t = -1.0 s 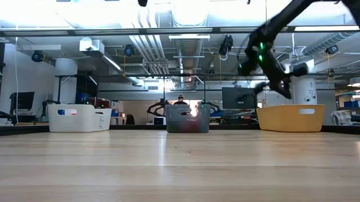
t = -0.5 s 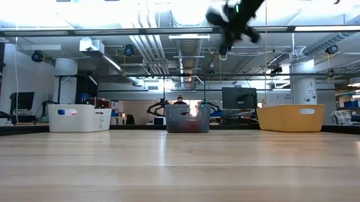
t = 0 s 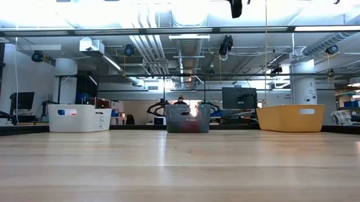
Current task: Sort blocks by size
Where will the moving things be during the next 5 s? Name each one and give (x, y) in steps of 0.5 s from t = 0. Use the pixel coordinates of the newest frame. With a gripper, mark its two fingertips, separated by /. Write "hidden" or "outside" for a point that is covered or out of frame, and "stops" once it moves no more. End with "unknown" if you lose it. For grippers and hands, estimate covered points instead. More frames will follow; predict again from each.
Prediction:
left gripper: outside outside outside outside outside (94, 19)/(98, 23) (98, 20)/(102, 24) (80, 7)/(83, 10) (80, 23)/(83, 26) (87, 41)/(90, 46) (86, 43)/(89, 47)
right gripper: outside outside outside outside outside (308, 0)/(305, 1) (306, 1)/(303, 4) (304, 4)/(300, 8) stops

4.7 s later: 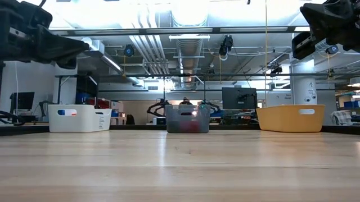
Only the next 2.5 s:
right gripper: (303, 5)/(300, 9) (303, 5)/(300, 9) (305, 14)/(302, 18) (311, 21)/(307, 24) (317, 21)/(314, 24) (323, 21)/(319, 24)

